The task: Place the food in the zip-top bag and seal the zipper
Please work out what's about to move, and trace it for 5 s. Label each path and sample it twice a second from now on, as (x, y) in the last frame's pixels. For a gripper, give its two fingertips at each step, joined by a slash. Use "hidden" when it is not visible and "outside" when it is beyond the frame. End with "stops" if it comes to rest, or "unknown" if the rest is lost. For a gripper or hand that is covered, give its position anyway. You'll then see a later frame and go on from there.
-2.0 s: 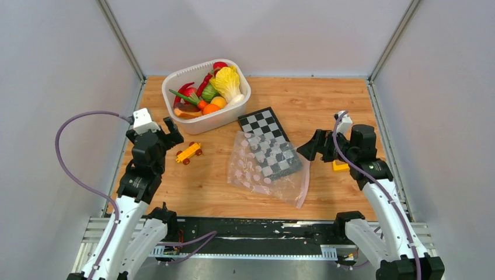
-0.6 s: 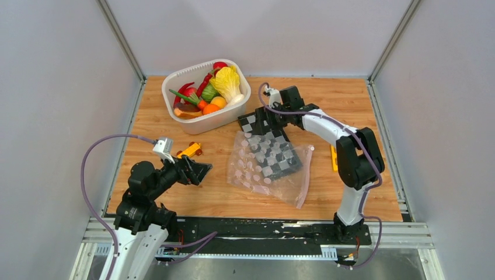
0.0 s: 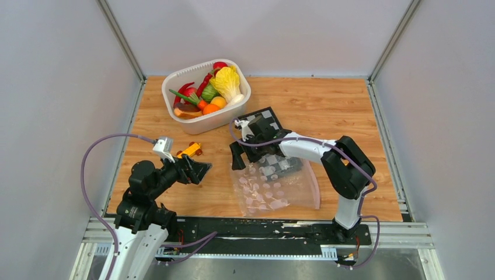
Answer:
clear dotted zip-top bag: (275, 182) (291, 170) (303, 163) (303, 170) (303, 170) (303, 170) (303, 170) (303, 170) (298, 169) (291, 168) (290, 168)
black and white checkerboard: (269, 144) (289, 126) (303, 113) stops
white plastic basket: (206, 95) (206, 95) (206, 95) (206, 95) (206, 95) (206, 97) (205, 108) (213, 117) (216, 121) stops
dark red meat slab with orange rind: (187, 111) (187, 111) (187, 111) (187, 111) hidden hidden hidden hidden hidden hidden (202, 146)
yellow napa cabbage: (227, 83) (227, 83) (227, 83) (227, 83) (227, 83) (226, 83) (224, 87) (232, 99) (235, 105) stops
white radish: (235, 101) (235, 101) (235, 101) (235, 101) (235, 101) (235, 102) (237, 105) (245, 117) (247, 124) stops
orange fruit: (211, 110) (211, 110) (211, 110) (211, 110) (211, 110) (211, 110) hidden (227, 135) (227, 137) stops
red tomato: (220, 67) (220, 67) (220, 67) (220, 67) (220, 67) (218, 68) (209, 77) (218, 85) (223, 90) stops
robot's left gripper: (194, 161)/(210, 163) (194, 161)/(210, 163) (192, 159)/(209, 160) (191, 122)/(211, 125) (203, 103)/(221, 112) (208, 114)/(225, 123) (224, 127)/(240, 135) (230, 138)/(244, 146) (229, 143)/(244, 151) (237, 148)/(252, 158) (246, 161)/(259, 174)
robot's right gripper: (234, 166)/(249, 158) (257, 144)/(275, 140) (268, 136)/(286, 134) (282, 141)/(302, 140) (297, 162)/(316, 166) (309, 166)/(330, 175) (315, 165)/(336, 175) (334, 161)/(352, 177) (325, 168)/(334, 174) (323, 167)/(334, 175) (322, 164)/(330, 170)

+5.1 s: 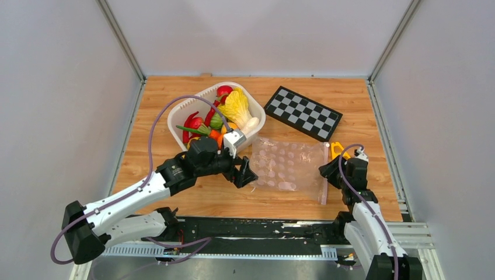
clear dotted zip-top bag: (290, 168) (289, 169) (286, 169) (286, 168) (289, 164) (290, 162) (291, 159) (292, 157) (295, 155) (298, 150) (299, 147)
robot's left gripper: (244, 163)/(258, 177) (244, 168)/(256, 183) (244, 171)/(256, 186) (246, 171)/(258, 186) (273, 176)/(285, 193) (303, 174)/(316, 192) (307, 174)/(320, 189) (307, 170)/(319, 181) (309, 173)/(312, 177) (305, 176)/(305, 176) (298, 173)/(298, 173)
robot's right gripper: (320, 167)/(327, 173) (317, 166)/(324, 172) (316, 172)/(318, 173) (314, 169)/(314, 169) (315, 159)/(315, 159) (314, 161)/(315, 161) (315, 163)/(315, 163) (315, 163)/(315, 163) (315, 163)/(316, 163) (313, 164)/(318, 164) (323, 165)/(327, 165)

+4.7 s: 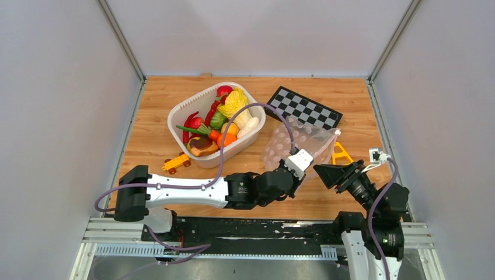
clear dotted zip-top bag: (300, 147) (299, 147) (299, 147) (301, 150) (306, 152) (312, 150) (320, 149) (300, 159) (282, 161) (286, 165) (287, 159)
robot's left gripper: (303, 175)/(303, 175) (297, 172)/(297, 172) (296, 172)/(296, 172) (298, 174)/(298, 174) (297, 173)/(299, 174) (293, 161)/(303, 170) (300, 152)/(310, 160) (284, 163)/(286, 165) (260, 167)/(260, 167) (258, 166)/(258, 166) (252, 161)/(260, 165)
robot's right gripper: (315, 165)/(320, 164) (322, 164)/(326, 164) (313, 163)/(318, 164) (313, 163)/(316, 163) (316, 165)/(316, 165) (320, 157)/(320, 157) (321, 153)/(321, 153) (292, 159)/(293, 159) (282, 165)/(283, 164) (285, 163)/(286, 163) (285, 160)/(285, 160)

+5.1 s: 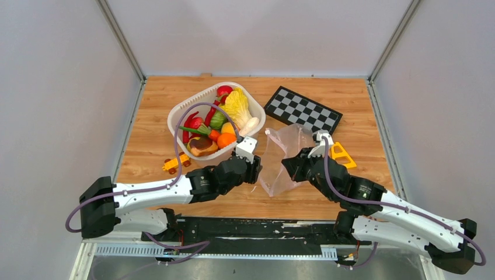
dark red meat slab with orange rind: (202, 146) (202, 146) (202, 146) (202, 146) (202, 146) (202, 146) (201, 145) (191, 140) (195, 137) (229, 139) (240, 152)
robot's left gripper: (252, 161)/(262, 166) (244, 155)/(263, 166) (204, 146)/(228, 148) (184, 148)/(207, 143) (187, 150)/(208, 144) (195, 149)/(204, 146) (195, 147)/(198, 146) (183, 143)/(186, 142) (184, 142)/(187, 142) (210, 144)/(212, 146) (219, 157)/(221, 160)

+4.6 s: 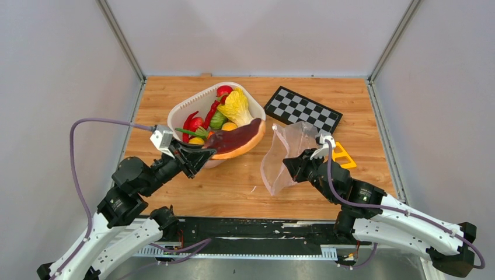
dark red meat slab with orange rind: (234, 140) (241, 154) (247, 168) (250, 172) (249, 172) (255, 171) (254, 166) (248, 161) (245, 158) (256, 162) (264, 165)
robot's left gripper: (214, 146)/(216, 148) (218, 158)/(220, 161) (223, 168)/(224, 171) (230, 167)/(231, 170) (229, 166)/(230, 169) (231, 166)/(232, 169) (224, 161)/(226, 164) (220, 158)/(223, 160) (218, 158)/(220, 160) (232, 161)/(234, 164) (242, 162)/(243, 164)
robot's right gripper: (285, 160)/(286, 160) (286, 160)/(286, 160) (285, 160)/(285, 160) (282, 163)/(282, 163) (275, 170)/(276, 170) (289, 165)/(289, 165) (290, 163)/(291, 163) (290, 162)/(290, 162) (289, 162)/(290, 162) (285, 162)/(285, 162) (280, 162)/(280, 161)

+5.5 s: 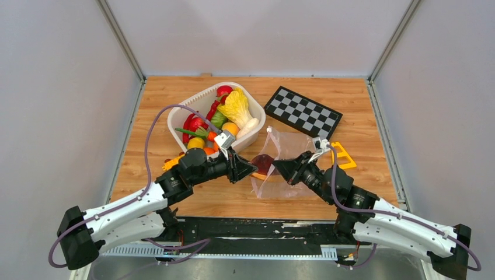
clear dotted zip-top bag: (285, 165) (283, 161) (291, 167) (296, 169) (300, 172) stops
dark red meat slab with orange rind: (275, 168) (273, 166) (284, 171) (292, 177) (296, 179) stops
red tomato: (224, 92) (224, 92) (224, 92) (224, 92) (224, 92) (224, 92) (224, 92) (224, 92) (224, 92) (221, 93) (214, 96)
robot's left gripper: (255, 165)/(257, 167) (254, 166)/(256, 168) (269, 166)/(270, 168) (275, 176)/(276, 177) (284, 175)/(285, 176) (275, 174)/(284, 186) (253, 159)/(266, 173) (213, 128)/(235, 133) (217, 114)/(236, 114) (225, 112)/(240, 111) (226, 115)/(229, 115)
robot's right gripper: (274, 162)/(274, 162) (281, 163)/(282, 163) (278, 162)/(279, 162) (286, 160)/(287, 160) (286, 159)/(286, 159) (291, 160)/(291, 160) (294, 159)/(294, 159) (292, 160)/(292, 160) (293, 161)/(293, 160) stops

